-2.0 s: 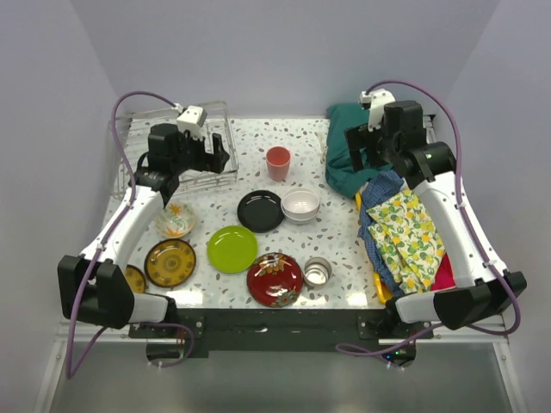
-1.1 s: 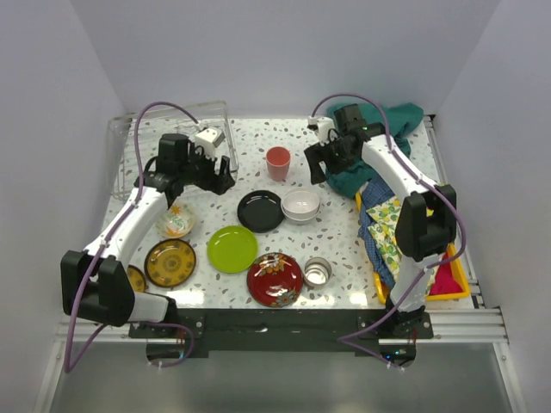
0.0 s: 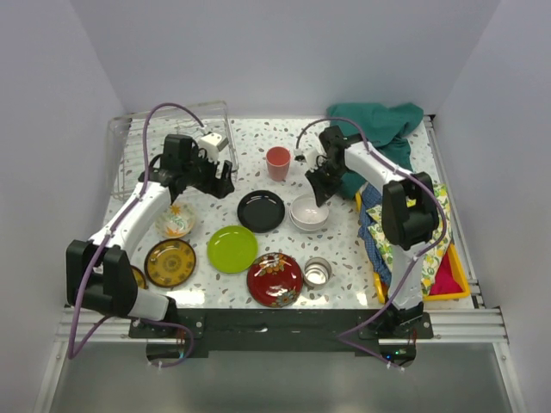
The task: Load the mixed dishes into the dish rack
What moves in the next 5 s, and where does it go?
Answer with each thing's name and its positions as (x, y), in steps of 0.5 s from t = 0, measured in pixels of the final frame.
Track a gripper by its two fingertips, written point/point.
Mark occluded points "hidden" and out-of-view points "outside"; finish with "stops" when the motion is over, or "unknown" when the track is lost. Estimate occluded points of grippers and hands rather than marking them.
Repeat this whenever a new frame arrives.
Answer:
white bowl: (309, 213) (328, 234) (333, 238) stops
pink cup: (278, 163) (278, 163) (278, 163) (278, 163) (278, 163) (278, 163) (295, 182) (300, 211) (300, 231) stops
robot's left gripper: (215, 178)/(234, 188) (219, 177)/(238, 188) (225, 181)/(242, 192) (224, 178)/(242, 188) (208, 170)/(230, 179) (198, 173)/(221, 180) (199, 171)/(221, 179) (201, 172)/(223, 180) (208, 142)/(228, 147) (227, 146)/(245, 150) (241, 153)/(256, 156)
robot's right gripper: (319, 205)/(320, 204) (337, 224)/(338, 223) (336, 224)/(344, 214) (309, 169)/(316, 157) (283, 174)/(285, 162) (278, 170)/(279, 165) (292, 181)/(292, 180) (298, 223)/(297, 223) (301, 239)/(296, 225) (296, 220)/(294, 203) (296, 205)/(297, 188)

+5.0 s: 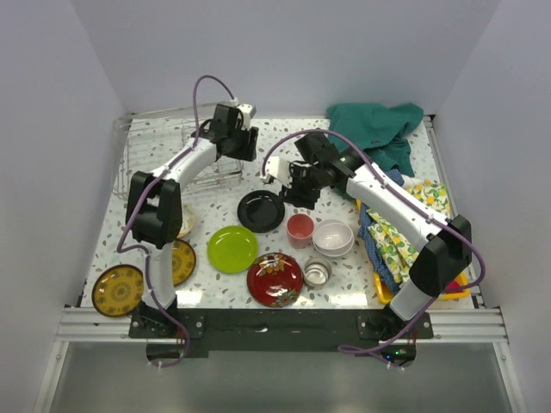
lime green plate: (232, 249) (232, 249) (232, 249) (232, 249) (232, 249) (230, 252) (222, 263) stops
black plate: (261, 211) (261, 211) (261, 211) (261, 211) (261, 211) (261, 211) (261, 211) (261, 211) (261, 215) (263, 231) (263, 239)
robot's left gripper: (241, 153)/(256, 156) (250, 152)/(271, 158) (198, 131)/(219, 135) (154, 156)/(154, 156) (145, 149)/(145, 149) (145, 148)/(145, 148) (150, 145)/(150, 145) (157, 154)/(157, 154) (154, 150)/(154, 150) (151, 144)/(152, 144) (132, 145)/(152, 145)
robot's right gripper: (296, 205)/(297, 188) (300, 201)/(303, 185) (277, 185)/(277, 183) (255, 220)/(255, 220) (243, 253)/(243, 253) (213, 271)/(213, 270) (211, 270)/(211, 270) (248, 209)/(248, 209) (264, 229)/(264, 228) (272, 258)/(272, 258) (237, 214)/(237, 198)

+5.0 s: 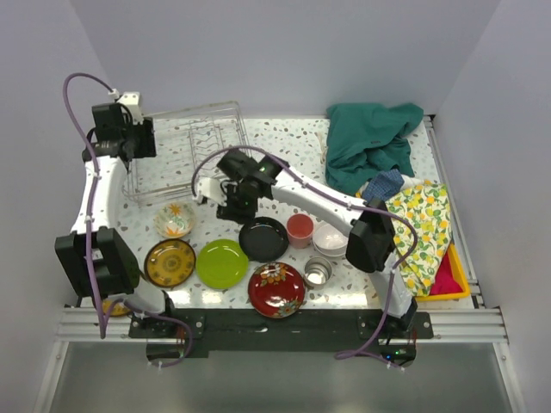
wire dish rack: (187, 152) (187, 152) (194, 151) (208, 148) (214, 147) (212, 148) (212, 148) (215, 146) (220, 144) (228, 143) (238, 144)
small bowl with orange flower: (175, 219) (175, 219) (176, 220) (179, 221) (182, 223) (182, 223) (182, 223) (184, 223) stops
robot's left gripper: (133, 147)/(153, 147) (117, 152)/(117, 152) (125, 167)/(125, 167) (143, 161)/(143, 161) (146, 160)/(149, 160) (119, 144)/(134, 140) (83, 124)/(105, 117) (97, 139)/(116, 132) (103, 145)/(121, 137) (120, 161)/(136, 153) (124, 160)/(139, 153)
robot's right gripper: (241, 222)/(241, 208) (244, 165)/(254, 149) (254, 152)/(259, 146) (277, 139)/(279, 136) (276, 140)/(284, 133) (181, 170)/(190, 155) (166, 200)/(173, 187) (167, 200)/(169, 196) (180, 199)/(180, 198) (192, 195)/(193, 194) (213, 200)/(213, 199)

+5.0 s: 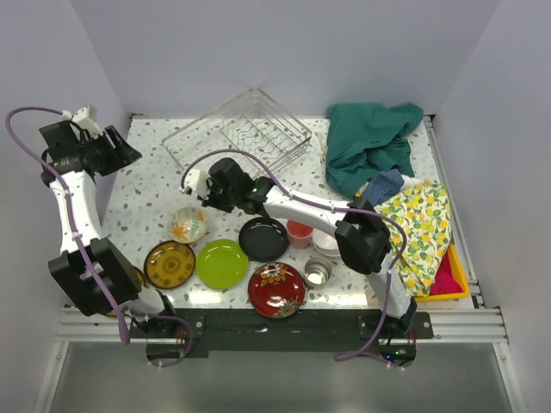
wire dish rack: (238, 145) (248, 148) (252, 149) (252, 149) (248, 149) (238, 149) (246, 149) (250, 150) (249, 154) stops
robot's left gripper: (125, 161)/(140, 154) (128, 164)/(143, 157) (134, 160)/(150, 152) (138, 157)/(154, 149) (138, 158)/(155, 151) (139, 160)/(155, 153) (142, 160)/(158, 153) (145, 160)/(161, 153) (152, 162)/(169, 155) (153, 162)/(169, 156) (161, 179)/(177, 175)
robot's right gripper: (215, 200)/(215, 199) (240, 204)/(240, 203) (253, 206)/(253, 194) (229, 205)/(232, 192) (232, 198)/(232, 198) (239, 200)/(239, 200) (255, 199)/(255, 199) (260, 199)/(260, 198) (262, 204)/(262, 203) (266, 206)/(266, 201) (266, 206)/(267, 190)

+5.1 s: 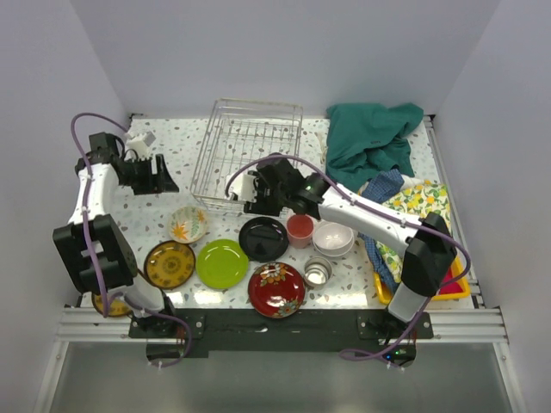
pink cup: (300, 231) (300, 231) (300, 231) (300, 230) (298, 182) (272, 166) (246, 160) (239, 165) (235, 164) (233, 161) (236, 142)
robot's left gripper: (162, 190)/(178, 188) (159, 200)/(176, 202) (155, 185)/(174, 185) (162, 183)/(180, 181) (187, 165)/(197, 152) (218, 155)/(219, 137) (224, 164)/(224, 141) (228, 169)/(227, 146) (228, 166)/(227, 146) (227, 159)/(227, 141) (218, 110)/(224, 99)
robot's right gripper: (262, 206)/(264, 187) (288, 229)/(291, 214) (291, 243)/(293, 235) (296, 241)/(297, 240) (292, 197)/(292, 196) (250, 188)/(250, 188) (239, 178)/(240, 178) (233, 180)/(234, 179) (227, 185)/(227, 185) (223, 193)/(228, 182) (261, 212)/(269, 186)

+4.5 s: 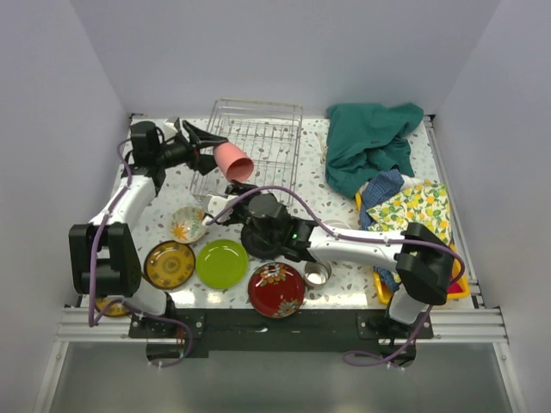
pink cup: (232, 161) (236, 140) (240, 119) (239, 109) (240, 113) (241, 116) stops
robot's left gripper: (226, 157)/(226, 139) (217, 103)/(225, 94) (235, 98)/(252, 99) (226, 91)/(244, 92) (228, 96)/(245, 97) (229, 104)/(246, 106) (223, 99)/(249, 102) (191, 74)/(224, 74) (190, 120)/(221, 129) (161, 134)/(193, 141) (166, 141)/(197, 146)
robot's right gripper: (225, 197)/(230, 182) (267, 209)/(277, 182) (295, 198)/(309, 174) (298, 202)/(313, 180) (299, 205)/(314, 183) (300, 205)/(315, 184) (301, 207)/(316, 184) (316, 242)/(320, 217) (330, 282)/(322, 260) (329, 293)/(320, 274) (321, 282)/(321, 282)

